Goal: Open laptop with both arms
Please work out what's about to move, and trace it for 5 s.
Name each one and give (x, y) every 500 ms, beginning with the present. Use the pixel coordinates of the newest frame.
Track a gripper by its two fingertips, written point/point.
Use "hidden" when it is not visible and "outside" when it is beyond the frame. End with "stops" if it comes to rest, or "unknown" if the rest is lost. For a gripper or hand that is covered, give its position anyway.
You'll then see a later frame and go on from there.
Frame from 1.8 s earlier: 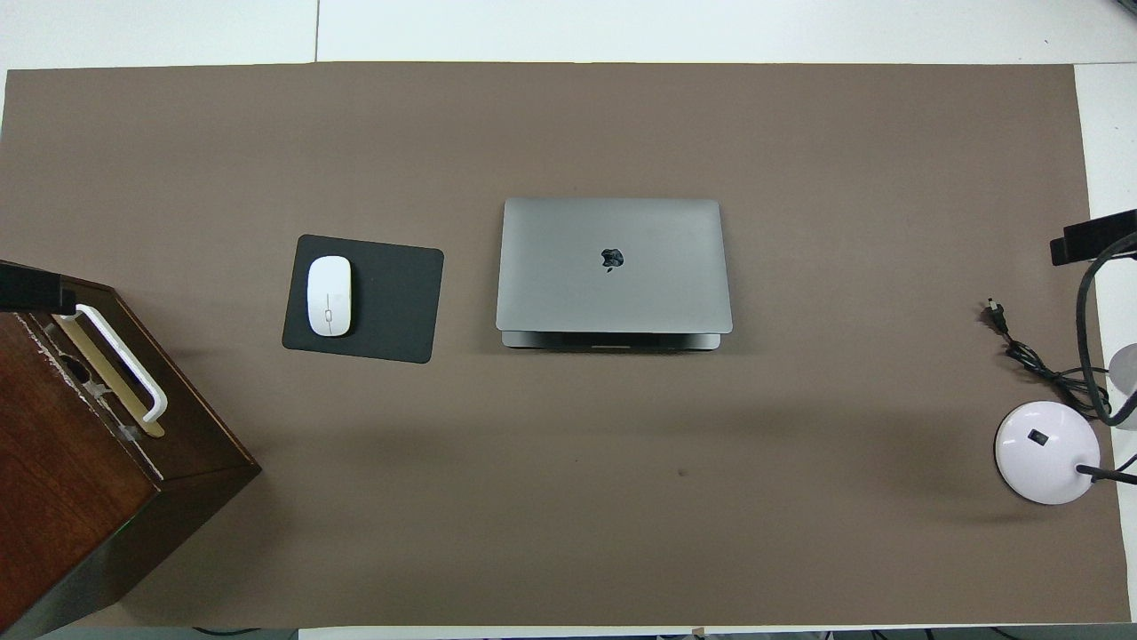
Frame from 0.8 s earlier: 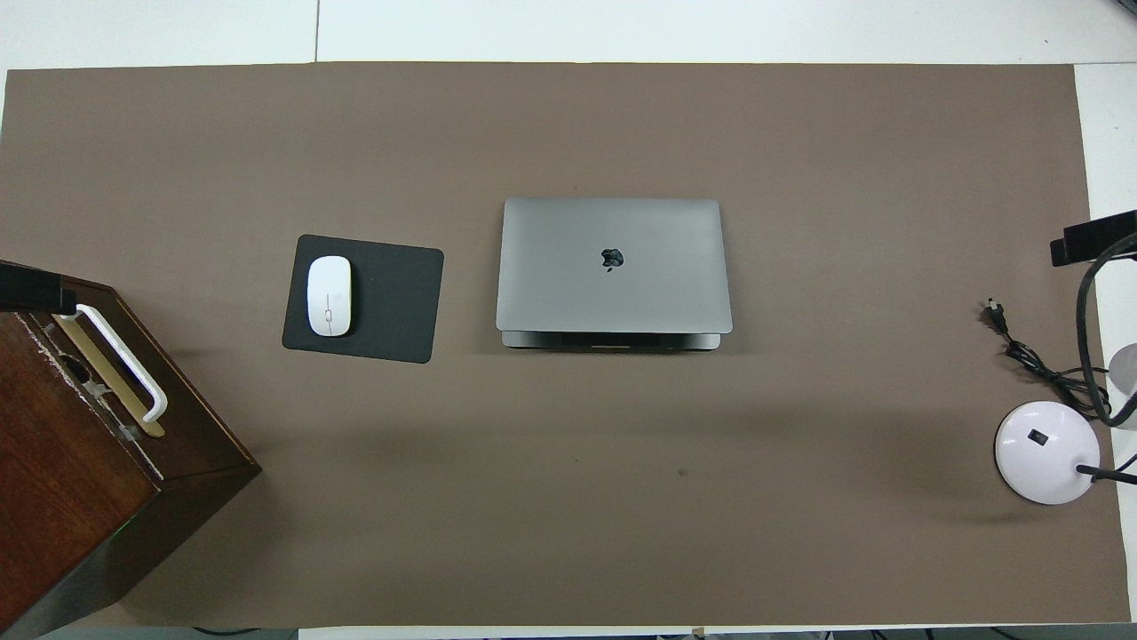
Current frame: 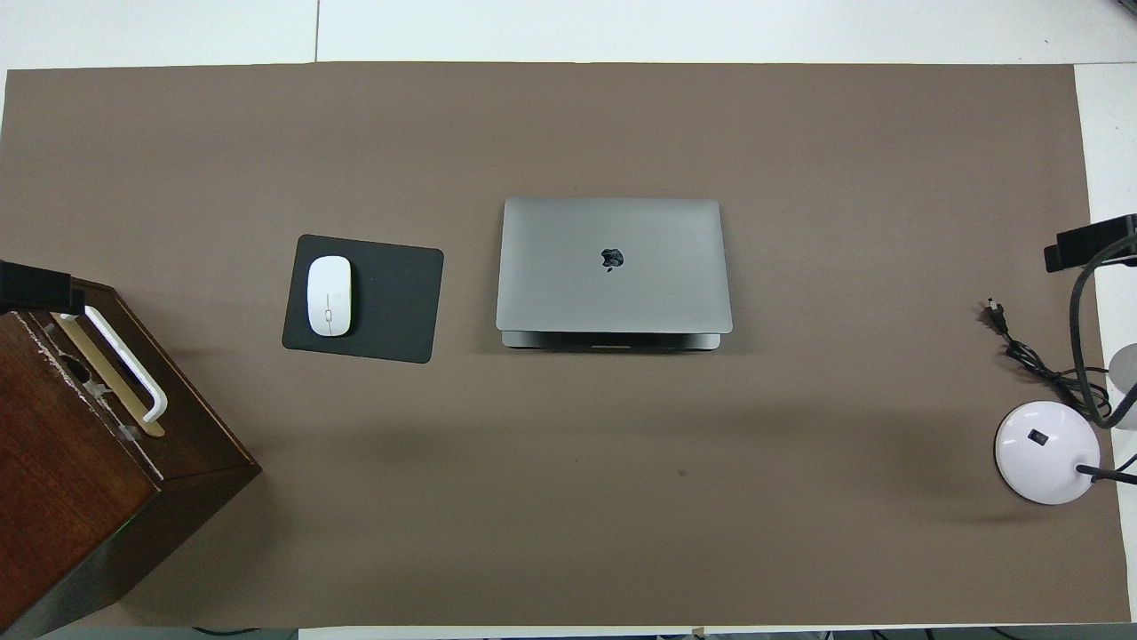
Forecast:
robot's left gripper: (70, 300)/outside (49, 297)/(18, 300) (78, 290)/(77, 290) (187, 318)/(186, 318) (279, 350)/(278, 350) (350, 349)/(349, 348) (403, 345)/(403, 345) (443, 338)/(442, 338) (465, 337)/(465, 336) (492, 342)/(492, 342) (494, 340)/(494, 339)
robot's right gripper: outside/(1057, 256) outside/(1053, 259) outside/(1052, 258) (1110, 241)/(1013, 232) (961, 214)/(882, 178) (861, 142)/(801, 90) (762, 115)/(717, 49) (649, 165)/(620, 96) (630, 182)/(608, 113) (599, 231)/(582, 162) (580, 279)/(562, 213)

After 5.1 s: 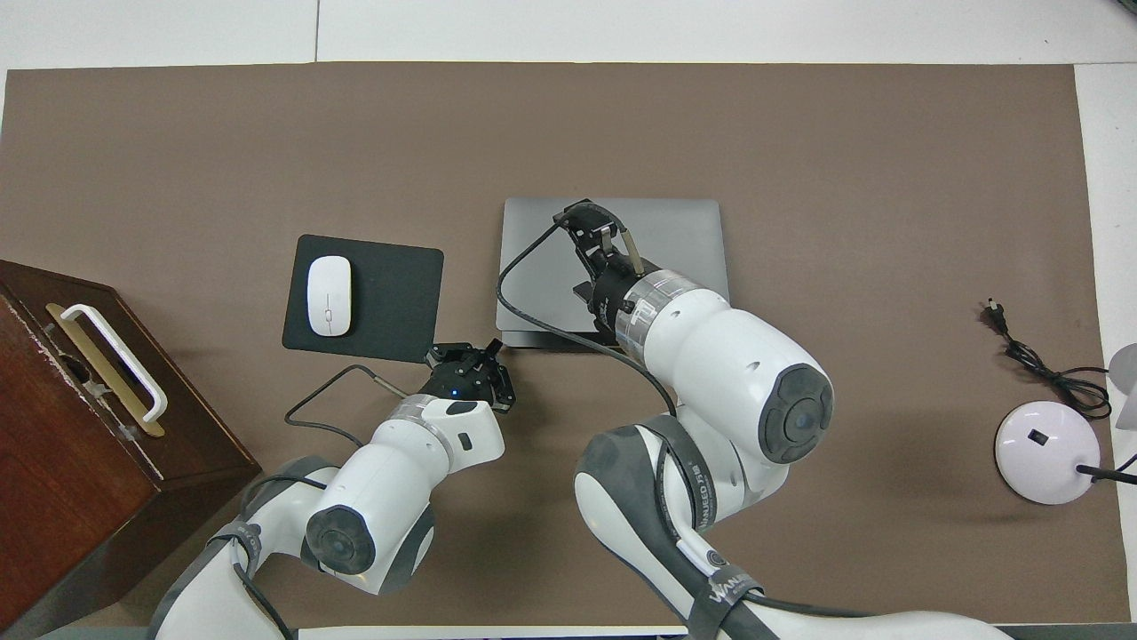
robot's left gripper: (496, 341)/(496, 340) (524, 354)/(523, 354) (527, 350)/(526, 350) (527, 348)/(527, 347) (528, 344)/(528, 343) (525, 339)/(525, 339) (520, 326)/(519, 326) stops
robot's right gripper: (580, 281)/(562, 216) (576, 286)/(559, 225) (573, 309)/(557, 251) (588, 336)/(572, 279) (600, 348)/(584, 292) (614, 349)/(596, 295) (623, 347)/(603, 294) (634, 340)/(615, 287) (633, 327)/(614, 273) (626, 317)/(607, 262) (625, 283)/(607, 222)

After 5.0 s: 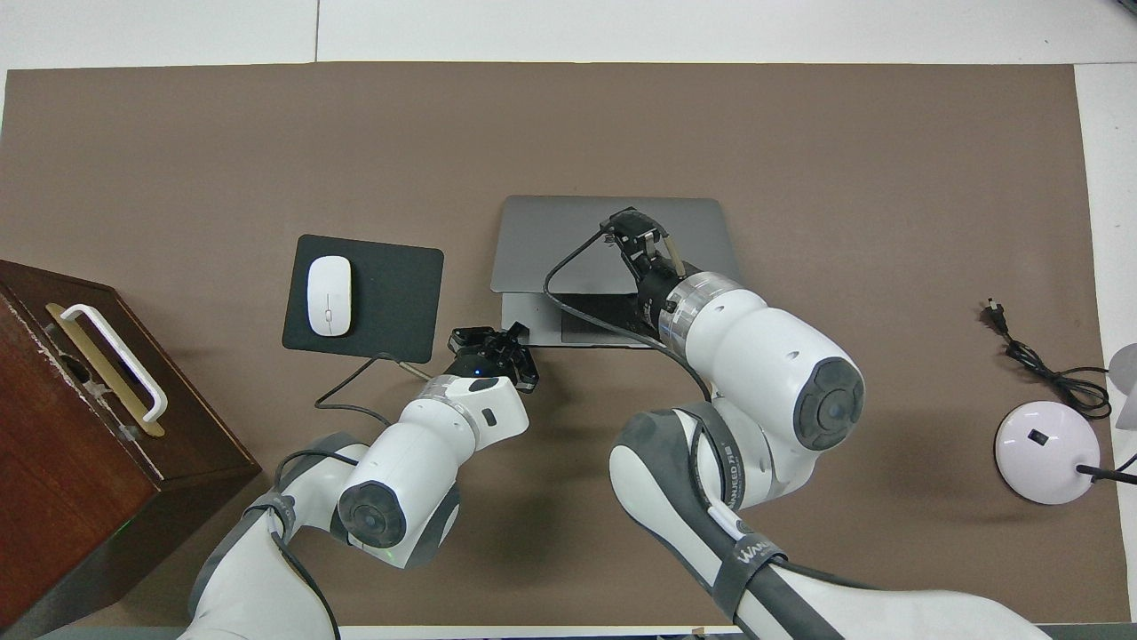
silver laptop: (613, 272) (613, 272) (613, 270) (613, 267) (613, 256) stops
robot's left gripper: (518, 324)/(518, 324) (518, 324)/(518, 324) (518, 324)/(518, 324) (518, 324)/(518, 324) (518, 324)/(518, 324) (518, 324)/(518, 324) (518, 324)/(518, 324) (519, 323)/(519, 323) (526, 316)/(526, 316) (514, 309)/(514, 309) (491, 303)/(491, 303)
robot's right gripper: (625, 284)/(607, 223) (628, 255)/(611, 189) (637, 225)/(618, 154) (640, 200)/(622, 127) (637, 175)/(619, 101) (633, 162)/(615, 88) (640, 155)/(621, 82) (661, 164)/(636, 87) (764, 177)/(724, 93) (994, 153)/(905, 109) outside/(1047, 131)

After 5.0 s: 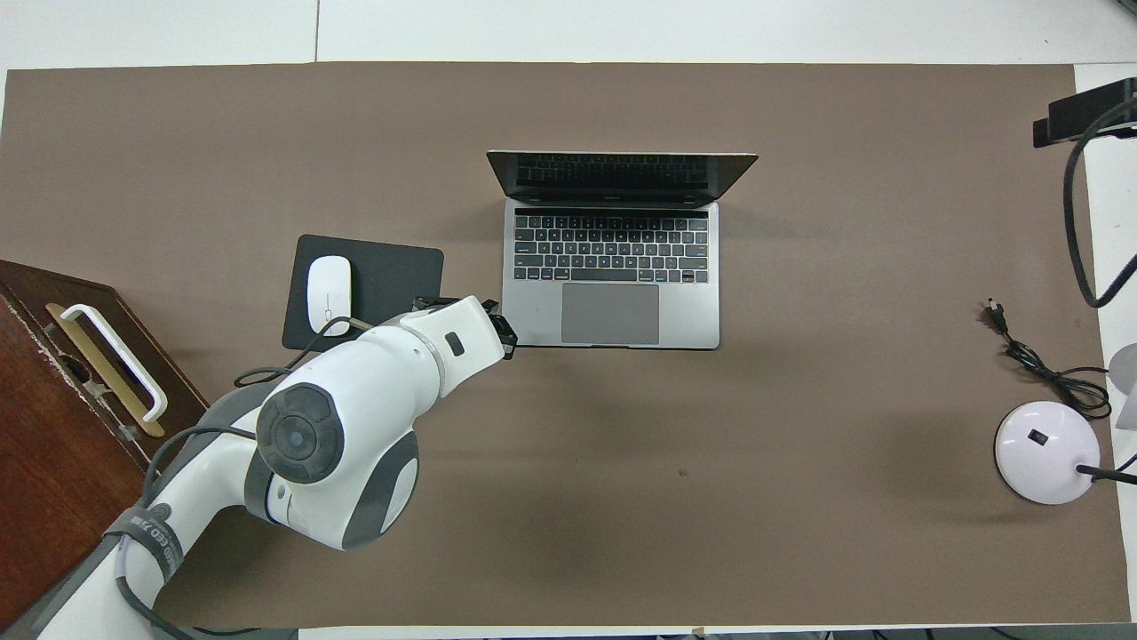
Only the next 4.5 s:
robot's left gripper: (492, 304)/(492, 303) (446, 280)/(445, 279) (329, 256)/(328, 256) (144, 255)/(144, 255) (72, 285)/(12, 286) (65, 307)/outside (69, 319)/outside (77, 313)/outside stops
robot's right gripper: outside/(1046, 130) outside/(1044, 177) (1131, 194)/(1025, 196) outside/(1035, 235) outside/(1046, 233) outside/(1052, 230) stops

